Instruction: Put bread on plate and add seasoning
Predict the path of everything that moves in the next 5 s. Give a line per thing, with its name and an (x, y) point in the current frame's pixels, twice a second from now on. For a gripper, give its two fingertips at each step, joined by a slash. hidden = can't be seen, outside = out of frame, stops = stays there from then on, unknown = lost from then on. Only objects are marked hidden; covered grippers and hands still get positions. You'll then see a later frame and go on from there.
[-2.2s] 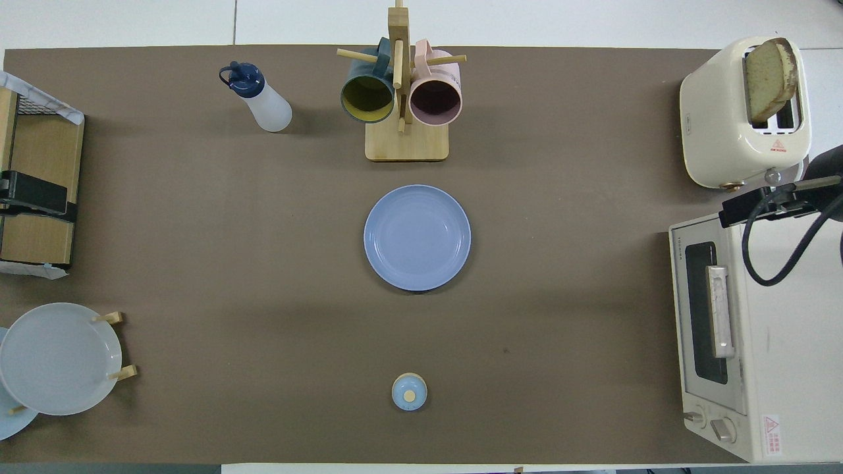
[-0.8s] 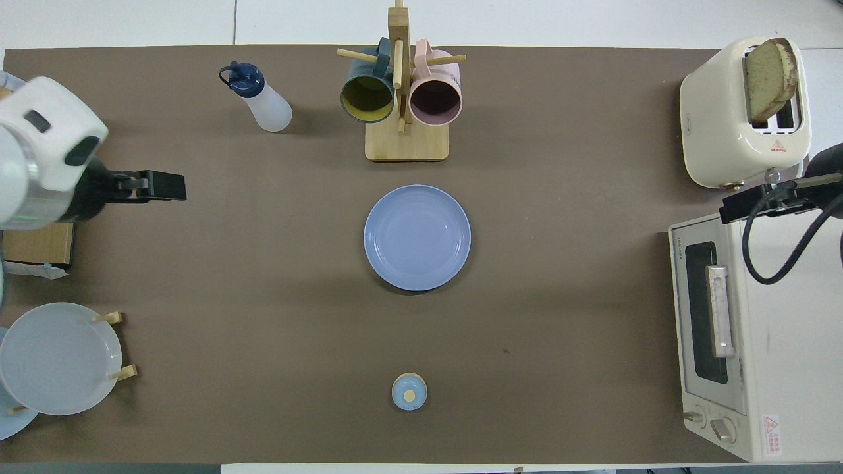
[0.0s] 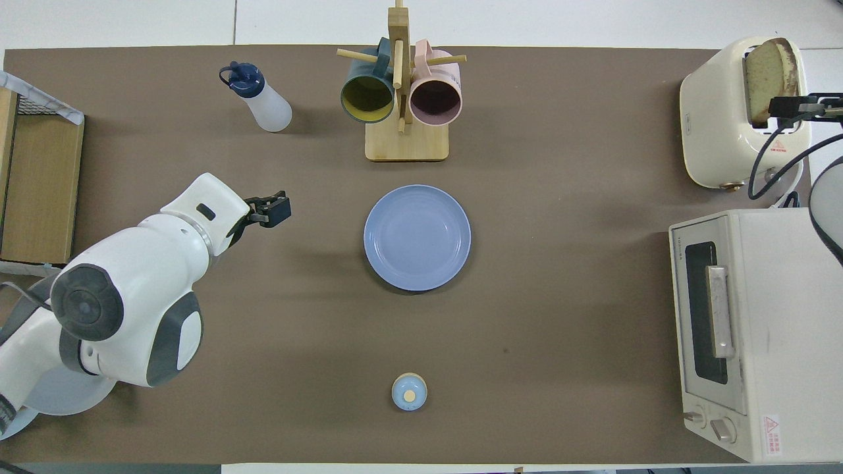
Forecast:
slice of bread: (768, 83) (768, 83) (769, 86) (738, 119) (605, 163) (468, 227) (410, 242) (404, 241) (410, 229) (421, 228) (422, 228)
seasoning bottle with blue cap: (259, 100) (259, 100) (259, 100) (258, 99) (251, 94) (256, 97) (261, 98) (262, 99) (259, 93) (253, 85) (243, 78)
robot's left gripper: (279, 194)/(227, 194) (291, 182)/(243, 181) (277, 153)/(230, 154) (285, 111)/(238, 115) (270, 97)/(224, 103) (278, 97)/(232, 102) (285, 100)/(240, 105) (288, 99)/(244, 104) (288, 93)/(244, 99) (272, 80)/(247, 84) (264, 78)/(242, 81)
robot's right gripper: (826, 98)/(776, 99) (814, 72)/(771, 73) (794, 65)/(787, 65) (756, 98)/(750, 99) (631, 143)/(626, 143) (469, 217)/(465, 217) (409, 237)/(405, 237) (415, 235)/(411, 235) (418, 223)/(414, 223) (430, 220)/(426, 220) (433, 224)/(429, 225)

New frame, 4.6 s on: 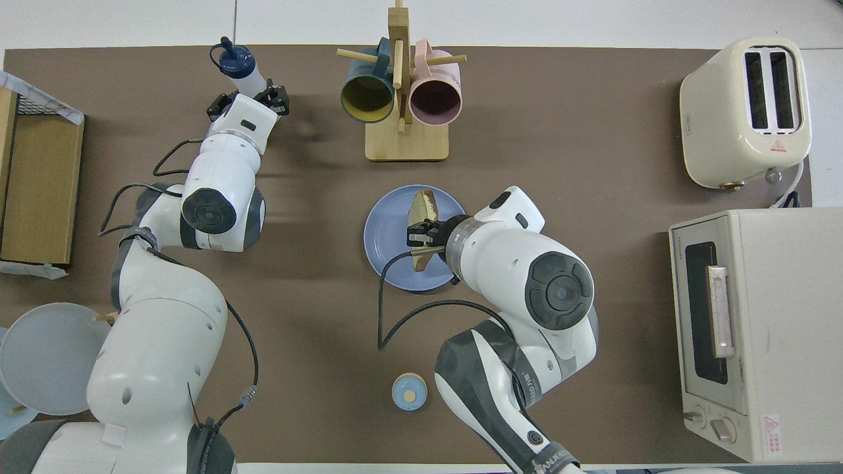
seasoning bottle with blue cap: (250, 83) (240, 76) (234, 63) (235, 79) (234, 144) (238, 215) (254, 262) (267, 273) stops
robot's left gripper: (269, 80)/(244, 83) (261, 76)/(240, 79) (255, 62)/(232, 63) (252, 92)/(225, 84) (248, 182)/(226, 165) (246, 249)/(231, 225) (257, 277)/(247, 250) (276, 292)/(267, 265) stops
robot's right gripper: (432, 223)/(428, 223) (434, 227)/(430, 227) (446, 227)/(427, 228) (475, 235)/(426, 236) (477, 231)/(428, 230) (458, 232)/(401, 227) (418, 254)/(359, 244) (354, 282)/(315, 279) (339, 272)/(307, 269) (334, 260)/(306, 257) (326, 255)/(299, 251)

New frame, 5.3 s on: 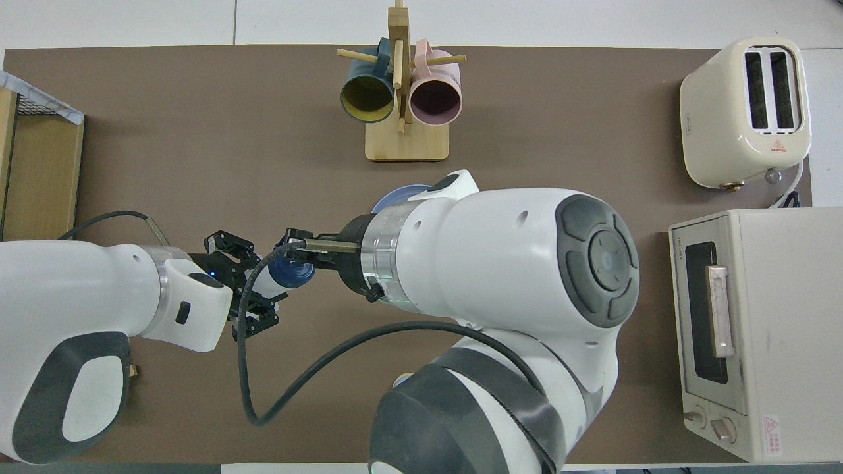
seasoning bottle with blue cap: (270, 278) (270, 278) (268, 276) (269, 276) (269, 276) (273, 260) (277, 242) (299, 234) (314, 236) hidden (325, 266)
robot's left gripper: (282, 294)/(272, 267) (281, 294)/(271, 267) (281, 293)/(271, 267) (282, 294)/(273, 267) (282, 295)/(272, 268) (276, 290)/(267, 263) (273, 268)/(263, 242) (283, 256)/(272, 230) (298, 264)/(290, 238) (312, 271)/(307, 245) (314, 275)/(310, 248)
robot's right gripper: (323, 255)/(300, 252) (315, 253)/(310, 252) (314, 251)/(310, 251) (327, 224)/(324, 222) (413, 209)/(374, 199) (622, 188)/(560, 184) (739, 219)/(667, 221) (772, 214)/(701, 220) (780, 209)/(709, 220) (772, 209)/(703, 219) (796, 206)/(725, 212)

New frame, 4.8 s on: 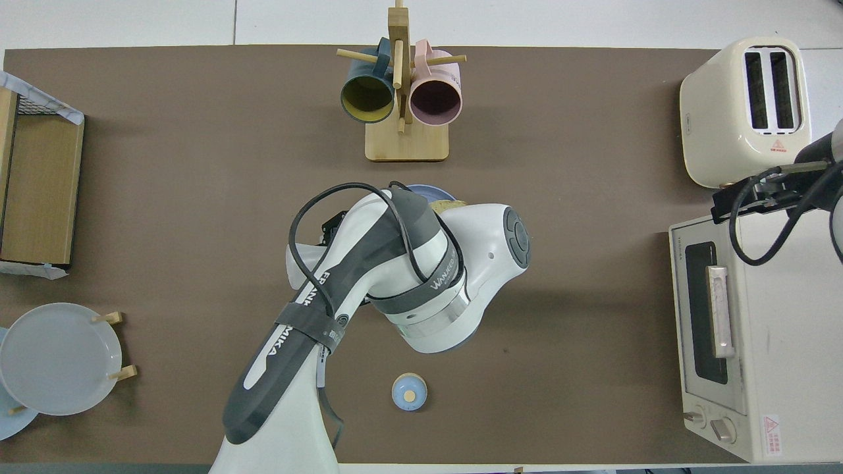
seasoning bottle with blue cap: (323, 263) (330, 274) (345, 294) (351, 288) (344, 240) (353, 231) (340, 211) (373, 236) (356, 227) (332, 218) hidden
robot's left gripper: (319, 274)/(314, 248) (320, 286)/(315, 260) (331, 307)/(328, 281) (335, 302)/(332, 275) (327, 234)/(328, 207) (330, 234)/(335, 207) (311, 209)/(316, 183) (343, 231)/(350, 206) (335, 229)/(341, 204) (308, 221)/(310, 194) (254, 196)/(241, 168)

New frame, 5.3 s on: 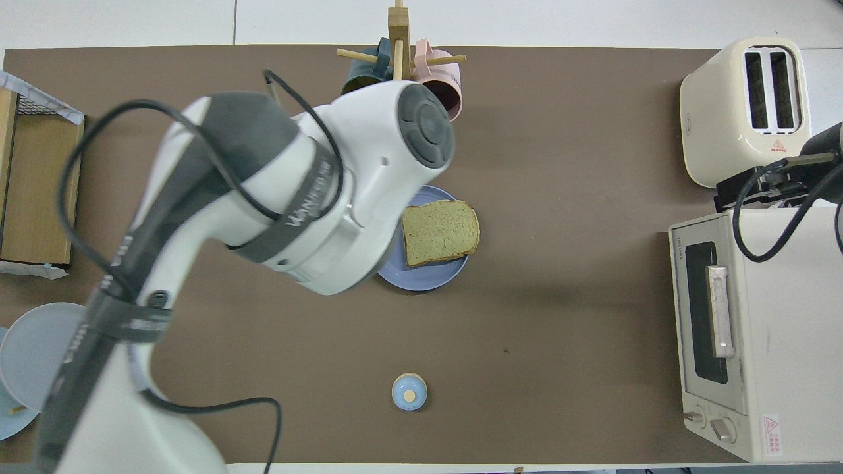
seasoning bottle with blue cap: hidden (237, 112) (224, 87) (242, 92) (254, 92) (261, 96) (262, 104) (263, 113) stops
robot's left gripper: (229, 179)/(207, 154) (246, 132)/(218, 119) (242, 100)/(215, 98) (271, 102)/(248, 101) (269, 88)/(246, 87) (281, 97)/(258, 95) (283, 106)/(257, 104) (292, 123)/(247, 120) (293, 137)/(248, 134) (297, 155)/(250, 153) (308, 162)/(255, 163)

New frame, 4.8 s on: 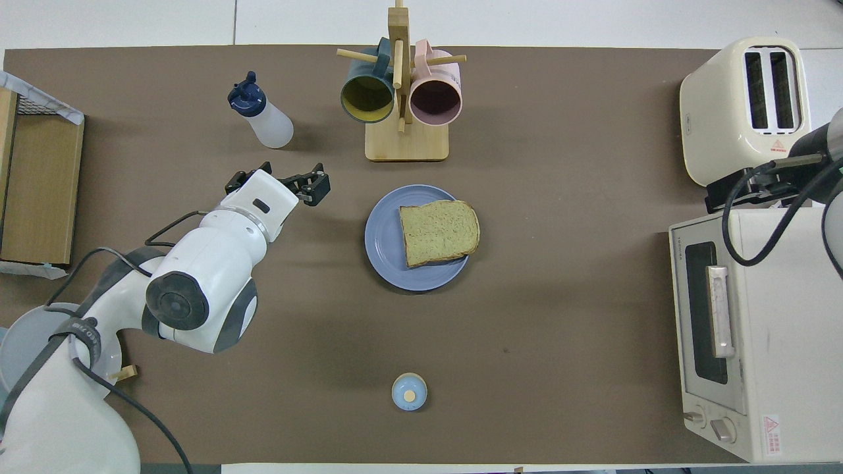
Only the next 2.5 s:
robot's left gripper: (318, 165)/(269, 165) (278, 160)/(219, 162) (144, 178)/(75, 170) (52, 212)/outside (56, 217)/outside (37, 213)/outside

